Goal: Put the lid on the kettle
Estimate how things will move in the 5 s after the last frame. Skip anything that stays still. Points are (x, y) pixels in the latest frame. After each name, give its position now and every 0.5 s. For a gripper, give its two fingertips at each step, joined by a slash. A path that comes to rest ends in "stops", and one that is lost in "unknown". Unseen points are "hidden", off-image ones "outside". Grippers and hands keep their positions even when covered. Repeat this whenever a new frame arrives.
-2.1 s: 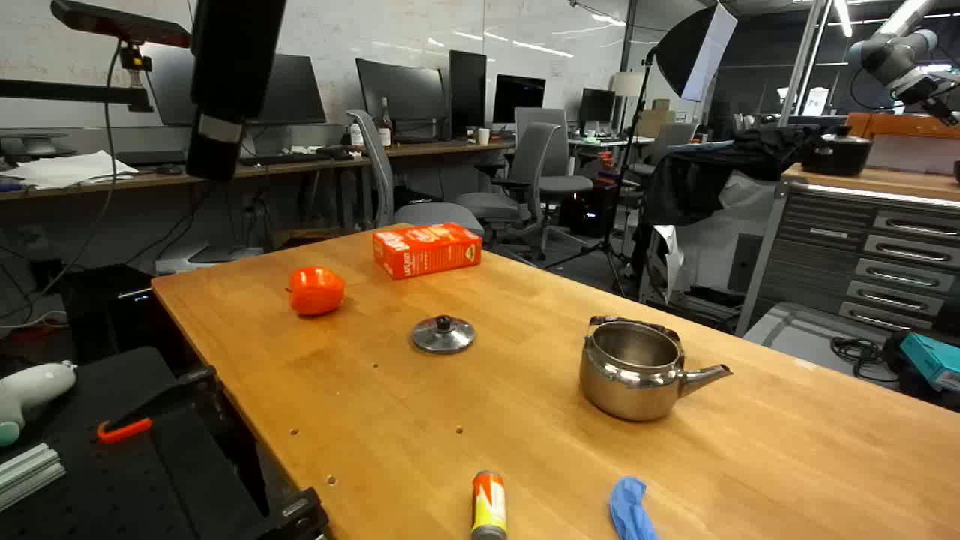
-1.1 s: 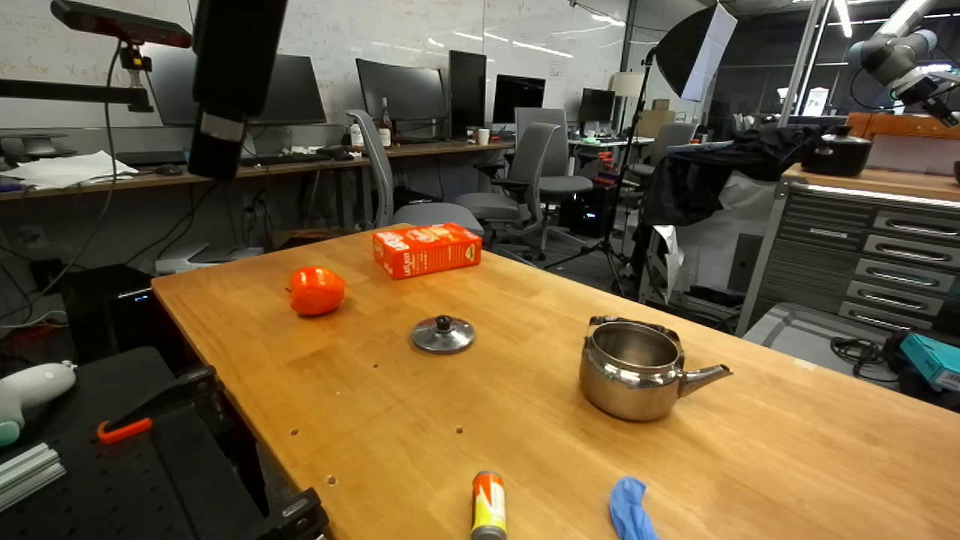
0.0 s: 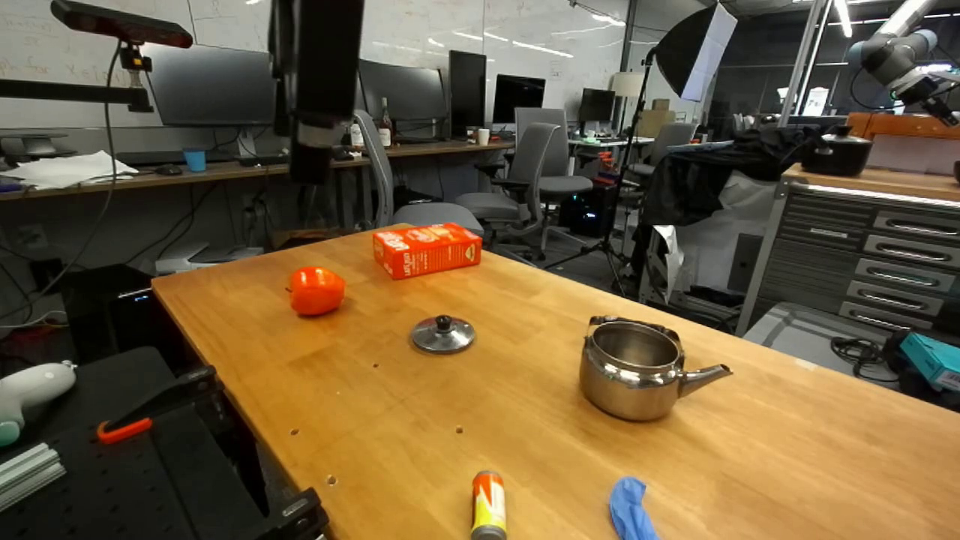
gripper: (307, 184)/(290, 141) (396, 220)/(363, 180) (418, 275)/(381, 232) (416, 283)/(378, 240) (415, 283)/(378, 240) (424, 261)/(380, 231) (463, 282)/(415, 258) (462, 309)/(410, 289) (453, 319)/(402, 302) (462, 325)/(413, 310) (450, 327)/(430, 321)

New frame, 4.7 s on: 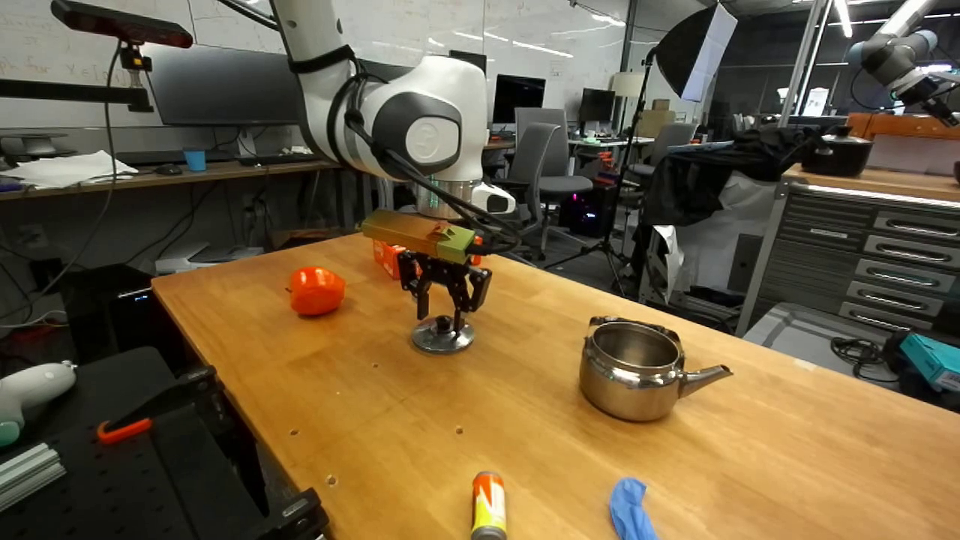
round metal lid with black knob: (442, 333) (444, 332) (453, 324) (488, 299) (534, 278) (589, 297) (619, 310) (620, 323) (617, 336) (615, 330) (613, 318)
gripper: (458, 328)/(422, 316) (449, 325)/(434, 320) (457, 318)/(442, 313) (495, 293)/(479, 288) (542, 269)/(525, 264) (600, 289)/(580, 281) (633, 307)/(612, 295) (645, 313)/(626, 300) (645, 336)/(626, 323) (600, 321)/(583, 311) (604, 307)/(588, 297)

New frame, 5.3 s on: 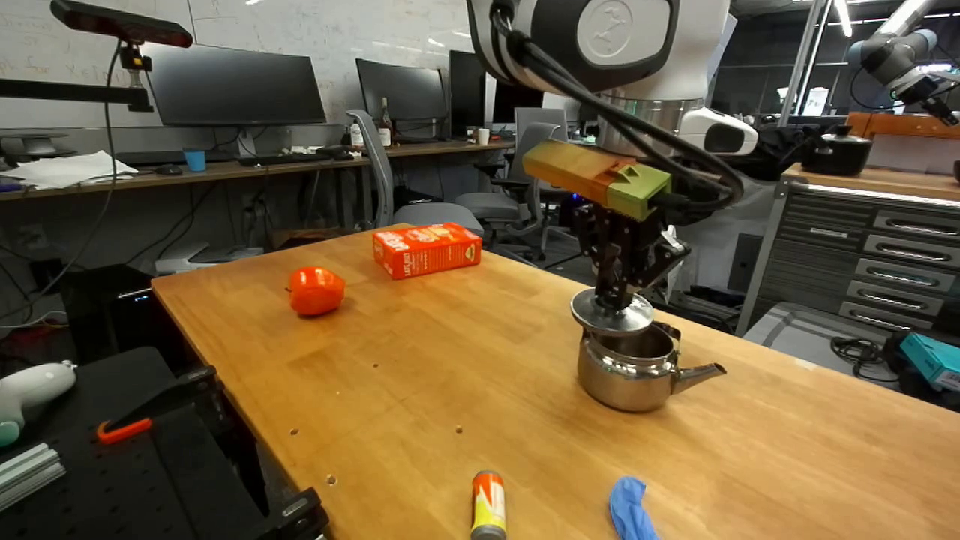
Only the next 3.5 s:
round metal lid with black knob: (612, 310) (620, 320) (627, 327) (632, 332) stops
gripper: (621, 306)/(603, 296) (630, 322)/(612, 311) (636, 321)/(618, 310) (642, 330)/(625, 319) (646, 333)/(624, 319) (634, 337)/(583, 302) (614, 310)/(561, 276) (556, 271)/(505, 243)

